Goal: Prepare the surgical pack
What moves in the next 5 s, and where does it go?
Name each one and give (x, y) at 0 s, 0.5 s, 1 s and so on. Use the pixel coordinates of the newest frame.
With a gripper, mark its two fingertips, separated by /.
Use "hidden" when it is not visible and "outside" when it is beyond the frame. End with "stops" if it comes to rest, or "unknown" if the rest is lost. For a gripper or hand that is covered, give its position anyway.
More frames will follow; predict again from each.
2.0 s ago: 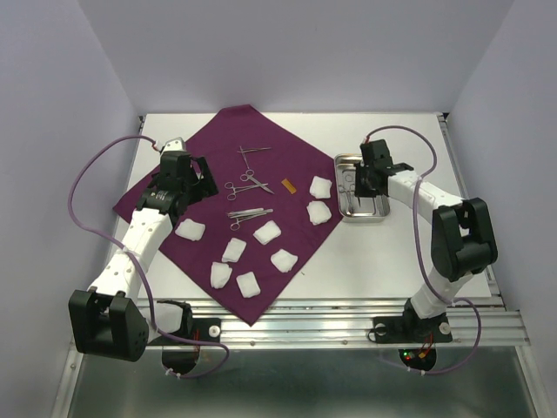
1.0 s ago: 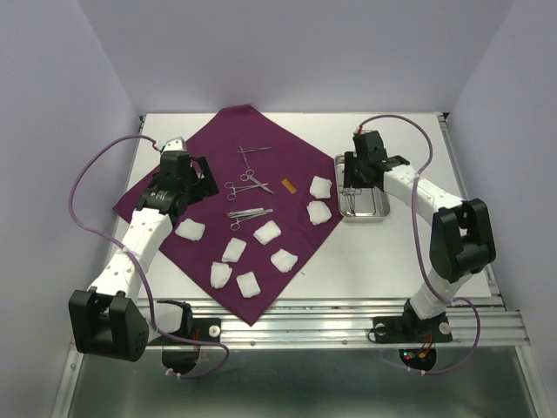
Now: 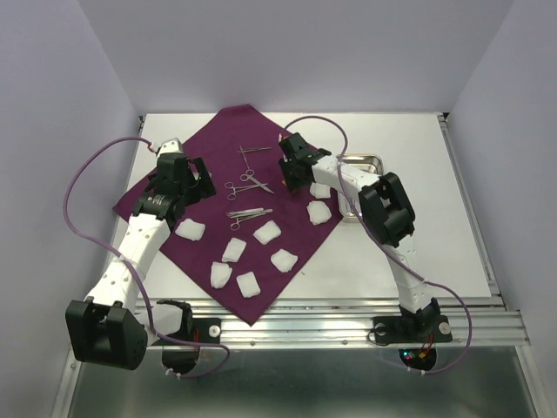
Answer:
small orange strip: (289, 185) hidden hidden hidden (346, 177) (346, 177) (346, 177) (346, 177) (346, 177) (346, 177) hidden
left gripper: (194, 199)/(213, 193) (194, 199)/(213, 193) (194, 199)/(213, 193) (194, 199)/(213, 193) (194, 199)/(213, 193) (196, 199)/(215, 193) (208, 178)/(226, 172) (225, 162)/(241, 158) (241, 156)/(255, 154) (243, 161)/(249, 160) (254, 159)/(260, 158)
right gripper: (288, 188)/(293, 185) (300, 177)/(305, 175) (315, 168)/(320, 167) (344, 172)/(350, 172) (341, 170)/(353, 171) (305, 167)/(319, 167) (293, 171)/(308, 170) (307, 176)/(322, 175) (323, 179)/(338, 179) stops

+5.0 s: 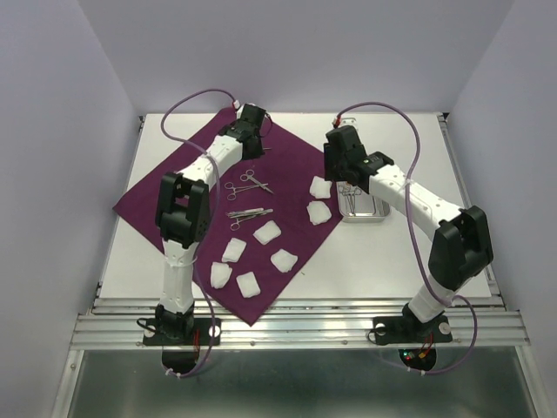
slim steel scalpel handle: hidden hidden (302, 199) (302, 199) (302, 199) (302, 190) (321, 175) (365, 175) (373, 195) (375, 200) (375, 200)
left gripper: (253, 158)/(259, 157) (272, 181)/(278, 180) (283, 190)/(294, 189) (251, 179)/(263, 176) (227, 182)/(240, 177) (225, 185)/(238, 181) (222, 185)/(234, 181) (213, 185)/(225, 181) (213, 185)/(225, 181) (226, 169)/(239, 164) (243, 150)/(257, 145)
right gripper: (326, 180)/(340, 180) (327, 184)/(342, 184) (324, 188)/(339, 188) (305, 195)/(319, 194) (296, 201)/(307, 200) (300, 193)/(305, 192) (319, 179)/(324, 179) (363, 179)/(368, 179) (369, 194)/(375, 194) (367, 189)/(376, 189) (363, 181)/(377, 182)

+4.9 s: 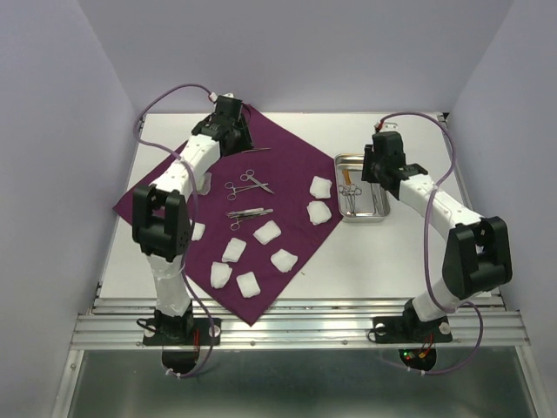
thin steel tweezers: (254, 150) (254, 150) (254, 150) hidden (257, 147) (255, 153) (248, 159) (243, 162) (243, 162) (243, 163) hidden
left gripper: (238, 152)/(252, 147) (260, 143)/(278, 137) (265, 151)/(282, 145) (263, 150)/(279, 145) (261, 143)/(275, 136) (257, 150)/(272, 145) (250, 159)/(266, 156) (241, 152)/(258, 148) (238, 156)/(252, 153) (240, 162)/(247, 160) (255, 162)/(260, 161)
right gripper: (363, 181)/(377, 182) (362, 182)/(376, 184) (361, 183)/(375, 185) (360, 184)/(374, 186) (358, 186)/(372, 188) (357, 187)/(371, 189) (356, 188)/(370, 190) stops

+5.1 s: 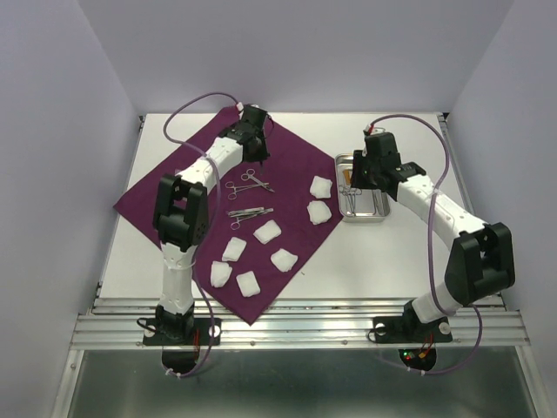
thin steel tweezers: hidden (288, 199) (289, 200) (289, 200) (290, 200) (292, 199) hidden (377, 200) (379, 201) (379, 201) hidden
left gripper: (259, 162)/(264, 161) (285, 198)/(291, 197) (257, 182)/(267, 178) (226, 176)/(238, 171) (213, 186)/(225, 181) (211, 186)/(224, 181) (211, 186)/(224, 181) (211, 186)/(224, 181) (211, 186)/(224, 181) (211, 186)/(223, 181) (201, 187)/(213, 182)
right gripper: (352, 187)/(366, 188) (346, 188)/(360, 190) (317, 196)/(331, 196) (291, 203)/(305, 201) (285, 204)/(295, 202) (305, 193)/(310, 192) (343, 180)/(348, 180) (373, 197)/(379, 197) (362, 195)/(371, 195) (313, 179)/(326, 178) (270, 191)/(280, 185)

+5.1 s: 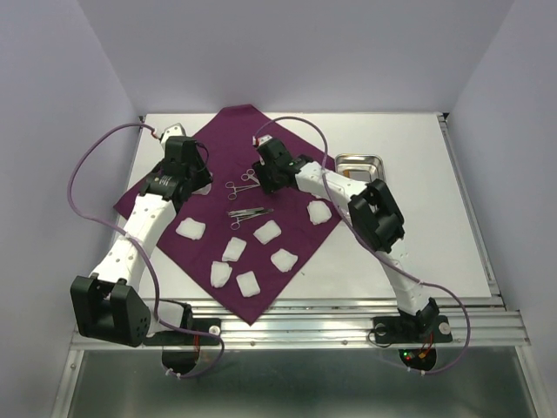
steel scissors: (257, 180) (257, 180) (269, 175) (281, 170) (306, 176) (338, 189) (357, 197) (355, 197) (355, 198) hidden hidden
left gripper: (199, 187)/(211, 182) (198, 187)/(211, 182) (198, 187)/(211, 182) (198, 187)/(211, 182) (198, 187)/(211, 182) (198, 187)/(211, 182) (198, 187)/(211, 182) (198, 187)/(211, 182) (198, 187)/(211, 182) (190, 186)/(203, 180) (185, 186)/(197, 180)
right gripper: (264, 192)/(273, 185) (265, 190)/(270, 186) (277, 186)/(282, 182) (289, 182)/(294, 178) (313, 188)/(317, 185) (344, 201)/(349, 198) (361, 208)/(368, 206) (360, 203)/(371, 202) (337, 187)/(351, 188) (284, 188)/(289, 180) (260, 191)/(260, 181)

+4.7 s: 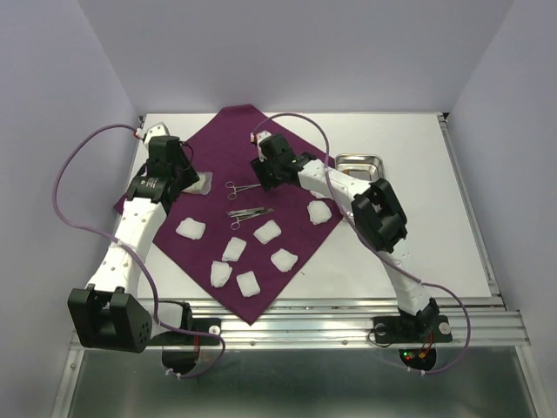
steel ring-handled forceps: (245, 188) (245, 188) (242, 185) (245, 187) (246, 187) (246, 187) (253, 166) (326, 157) (352, 180) (354, 191) (354, 194)
right gripper: (263, 190)/(264, 179) (259, 192)/(257, 182) (259, 190)/(260, 185) (257, 199)/(262, 196) (257, 201)/(262, 198) (257, 200)/(262, 197) (264, 183)/(268, 180) (331, 177)/(336, 175) (355, 198)/(360, 197) (356, 208)/(362, 206) (343, 197)/(358, 197)

